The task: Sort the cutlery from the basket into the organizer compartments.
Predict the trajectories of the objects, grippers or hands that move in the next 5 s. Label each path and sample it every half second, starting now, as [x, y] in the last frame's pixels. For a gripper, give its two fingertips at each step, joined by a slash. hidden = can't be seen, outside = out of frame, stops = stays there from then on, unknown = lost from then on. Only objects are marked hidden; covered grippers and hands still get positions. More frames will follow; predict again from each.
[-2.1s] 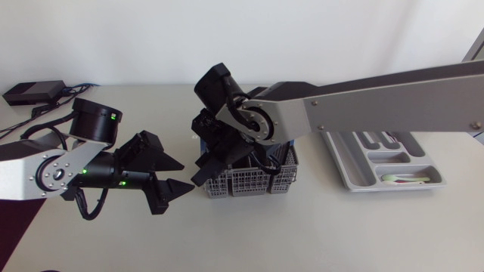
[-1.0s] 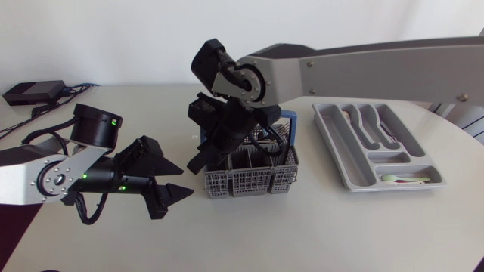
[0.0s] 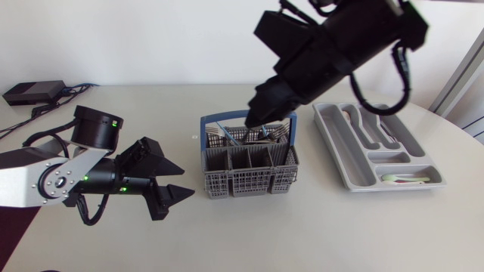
small metal spoon: [247, 132] hidden hidden [405, 178] [406, 180] [408, 179] hidden hidden hidden [408, 179] [408, 179]
light blue utensil: [265, 134] [265, 134] [265, 134] [265, 134] [265, 134] [265, 134] [265, 134] [265, 134] [261, 132] [242, 129] [230, 137]
robot's left gripper: [184, 178]/[194, 200] [182, 175]/[193, 197] [183, 174]/[194, 197] [182, 175]/[194, 199] [184, 171]/[197, 195] [175, 147]/[190, 167] [178, 133]/[185, 139] [203, 128]/[205, 130] [209, 147]/[210, 148] [215, 180]/[216, 181] [212, 174]/[213, 176]
robot's right gripper: [245, 128]/[246, 127] [341, 157]/[341, 157] [397, 164]/[398, 164] [412, 173]/[412, 173] [400, 181]/[415, 177] [375, 158]/[401, 143] [317, 170]/[319, 168] [282, 182]/[282, 181] [290, 174]/[290, 174] [289, 150]/[289, 150] [295, 141]/[295, 141]

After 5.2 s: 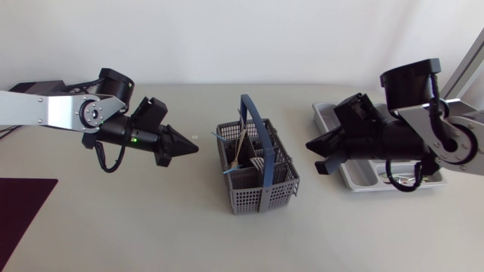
light blue utensil: [225, 140] [225, 140] [225, 140] [227, 147] [226, 165] [239, 175] [240, 175] [243, 176] [243, 176] hidden hidden
robot's left gripper: [198, 155]/[199, 157] [204, 124]/[206, 124] [219, 121]/[220, 121] [220, 135]/[221, 136] [204, 162]/[204, 163] [206, 181]/[206, 181] [207, 180]/[207, 180] [203, 181]/[204, 183] [219, 178]/[222, 192] [245, 177]/[247, 193] [249, 177]/[252, 190]
robot's right gripper: [305, 146]/[305, 146] [291, 184]/[291, 184] [284, 193]/[284, 193] [295, 181]/[295, 181] [295, 156]/[295, 156] [299, 139]/[299, 139] [325, 133]/[325, 133] [327, 151]/[329, 149] [323, 169]/[332, 161] [323, 177]/[333, 167] [321, 179]/[330, 169]

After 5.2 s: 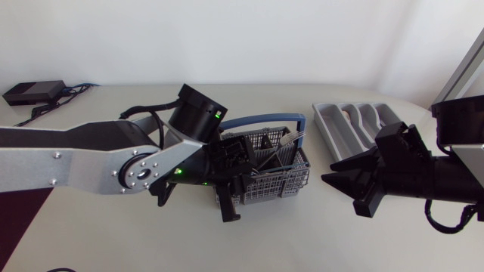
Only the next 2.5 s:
light blue utensil: hidden hidden [227, 162] [235, 157] [244, 151] [250, 147]
robot's left gripper: [251, 177]/[253, 187] [249, 175]/[250, 176] [242, 156]/[242, 156] [243, 123]/[243, 123] [251, 115]/[251, 115] [254, 116]/[254, 116]
robot's right gripper: [320, 179]/[329, 169] [318, 181]/[327, 170] [307, 186]/[316, 173] [278, 175]/[286, 161] [250, 165]/[260, 149] [241, 157]/[244, 151]

